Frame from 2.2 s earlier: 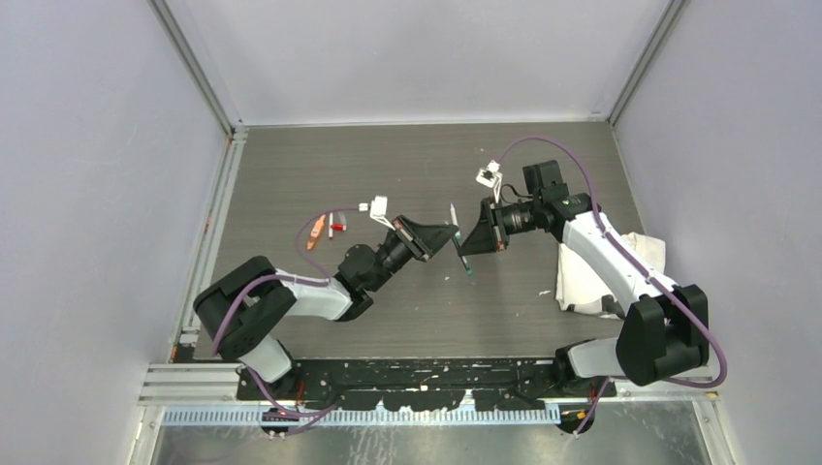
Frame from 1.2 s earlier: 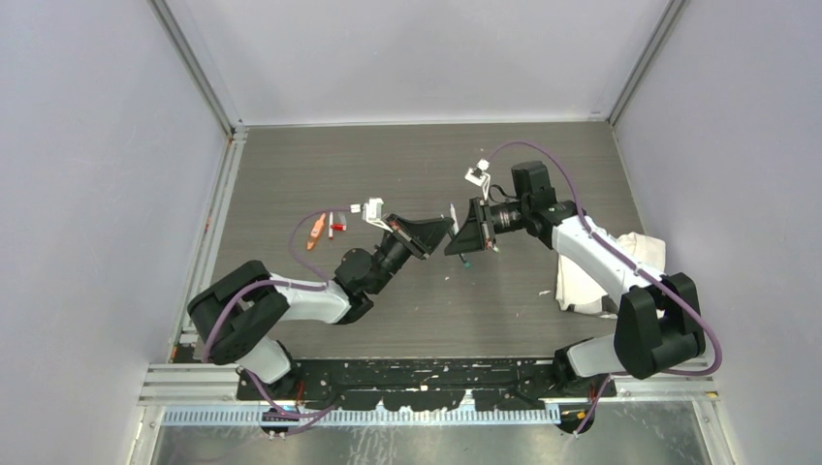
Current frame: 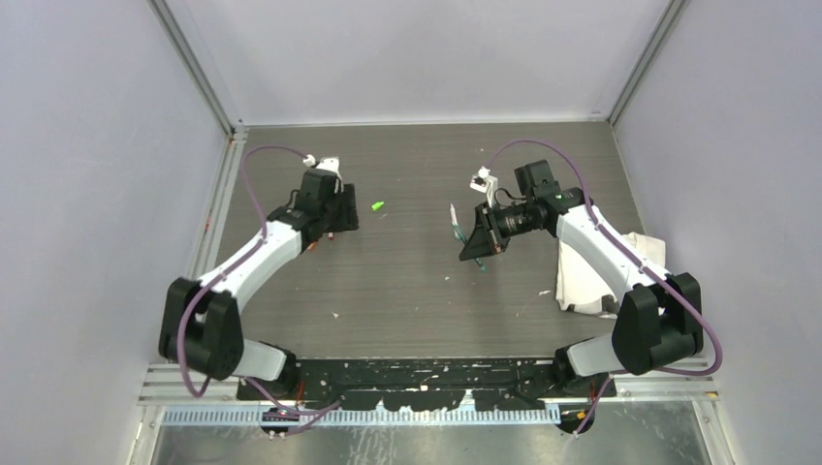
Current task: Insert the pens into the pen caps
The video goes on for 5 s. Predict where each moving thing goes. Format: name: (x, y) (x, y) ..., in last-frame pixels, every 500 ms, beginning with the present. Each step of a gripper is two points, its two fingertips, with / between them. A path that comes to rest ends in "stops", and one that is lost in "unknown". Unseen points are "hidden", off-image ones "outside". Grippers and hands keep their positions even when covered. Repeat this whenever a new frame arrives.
clear pen cap: hidden (343, 221) (343, 221) (343, 221) (345, 221) (348, 226) (363, 237) (400, 275) (425, 311) hidden hidden
robot's left gripper: (335, 221)/(357, 220) (336, 205)/(349, 205) (338, 218)/(347, 219) (343, 218)/(347, 219) (346, 220)/(351, 220) (348, 221)/(350, 221) (359, 231)/(361, 231) (410, 276)/(411, 276) (432, 312)/(433, 312) (445, 320)/(446, 321) (452, 316)/(453, 316)
robot's right gripper: (461, 258)/(462, 256) (461, 259)/(462, 258) (461, 258)/(462, 257) (461, 258)/(462, 257) (461, 258)/(462, 257) (461, 258)/(462, 257) (464, 259)/(465, 257) (482, 278)/(481, 274) (492, 294)/(489, 290) (483, 297)/(481, 294) (481, 298)/(479, 295)

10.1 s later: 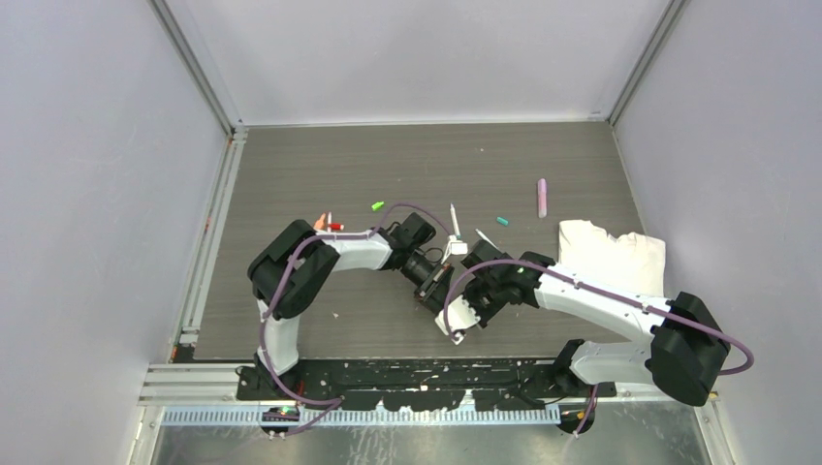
green pen: hidden hidden hidden hidden hidden hidden (471, 284) (469, 271) (468, 258) (467, 254) (474, 260)
clear pen cap: hidden hidden hidden hidden hidden hidden (450, 279) (453, 262) (455, 246) (456, 241) (462, 243)
robot's left gripper: (451, 322)/(452, 322) (452, 322)/(453, 322) (455, 320)/(455, 320) (458, 319)/(459, 319) (457, 313)/(460, 311) (443, 295)/(447, 293) (408, 246)/(424, 261) (402, 239)/(419, 245) (430, 227)/(446, 230) (442, 224)/(452, 225) (455, 228)/(456, 228)
robot's right gripper: (474, 305)/(472, 301) (474, 305)/(472, 302) (475, 304)/(472, 301) (479, 307)/(476, 304) (475, 311)/(473, 308) (471, 311)/(469, 307) (468, 291)/(468, 287) (459, 267)/(461, 264) stops

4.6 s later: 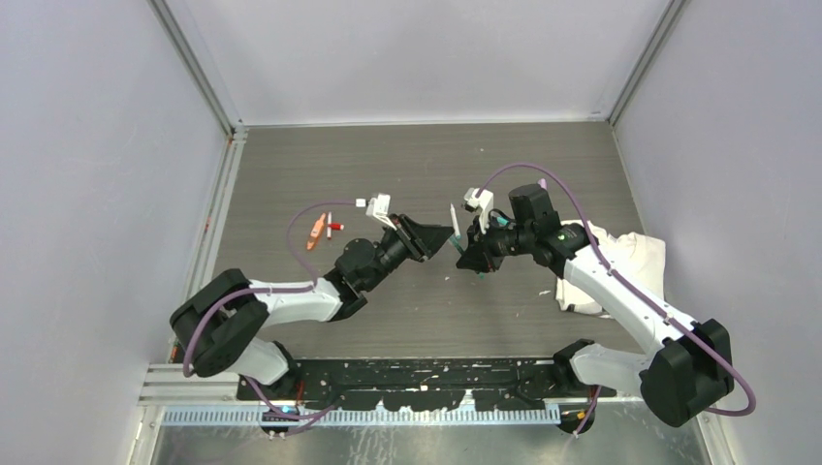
green pen: (467, 254) (476, 262) (485, 275) (490, 283) (497, 290) (488, 258) (489, 236) (512, 227) (539, 225) stops
clear pen cap: (456, 241) (464, 244) (473, 256) (477, 265) (485, 273) (477, 236) (480, 213) hidden hidden hidden (539, 206)
robot's left gripper: (447, 226)/(452, 227) (460, 231)/(461, 231) (473, 243)/(474, 243) (474, 256)/(476, 256) (485, 266)/(486, 266) (475, 269)/(481, 269) (431, 247)/(447, 255) (378, 216)/(411, 240) (361, 237)/(392, 263) stops
robot's right gripper: (458, 264)/(460, 261) (466, 266)/(468, 263) (471, 278)/(473, 277) (480, 285)/(482, 283) (488, 293)/(490, 291) (477, 273)/(479, 270) (479, 246)/(481, 243) (514, 227)/(518, 225) (536, 230)/(540, 229) (541, 224)/(550, 224) (542, 217)/(555, 217)

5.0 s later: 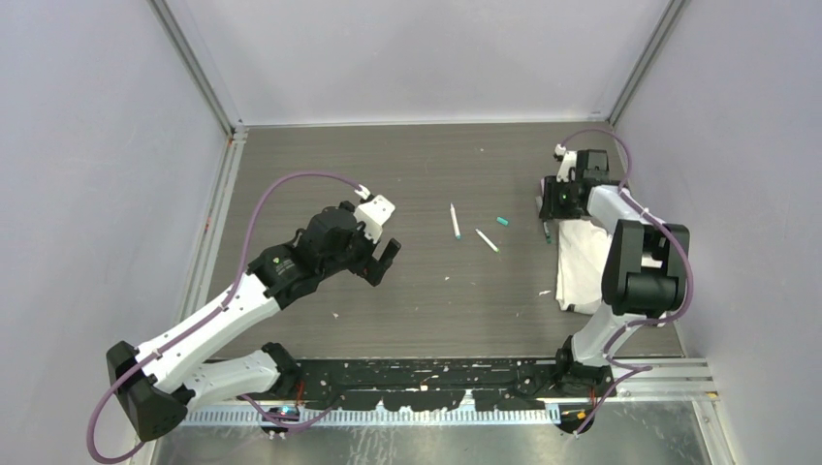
robot's right gripper: (542, 216)/(555, 216) (535, 208)/(548, 206) (522, 203)/(535, 197) (508, 209)/(517, 200) (504, 227)/(513, 220) (503, 233)/(513, 224) (496, 242)/(506, 232) (487, 249)/(497, 242) stops

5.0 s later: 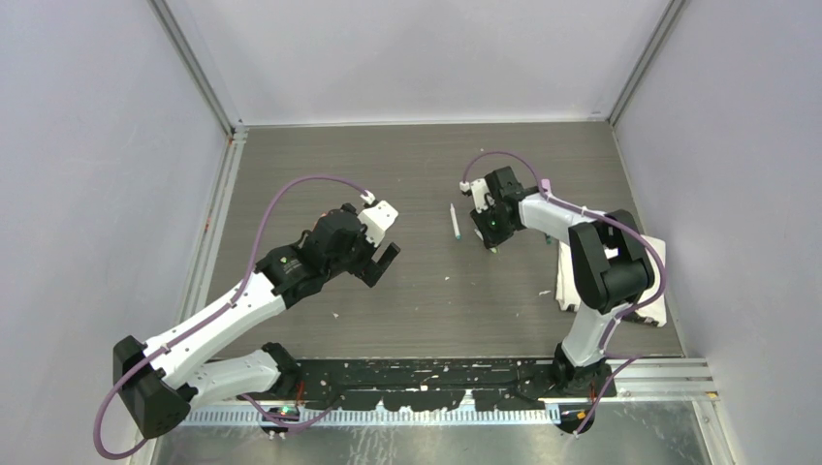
white pen with light green tip: (487, 240) (483, 231) (480, 221) (474, 219) (465, 228) (460, 229) (459, 225) (456, 221) (453, 218) (455, 220) (462, 229)
robot's left gripper: (356, 236)/(385, 263) (356, 237)/(385, 263) (357, 237)/(388, 264) (404, 238)/(425, 249) (438, 227)/(451, 232) (453, 221)/(461, 223) (459, 219)/(460, 219) (456, 211)/(457, 212) (454, 208)/(454, 208) (408, 205)/(417, 205) (365, 182)/(392, 186)
robot's right gripper: (488, 246)/(492, 243) (488, 245)/(489, 244) (482, 229)/(484, 228) (476, 226)/(477, 225) (464, 237)/(465, 236) (463, 236)/(463, 235) (461, 238)/(462, 235) (451, 234)/(453, 231) (448, 230)/(449, 229) (454, 235)/(454, 234) (462, 243)/(463, 241)

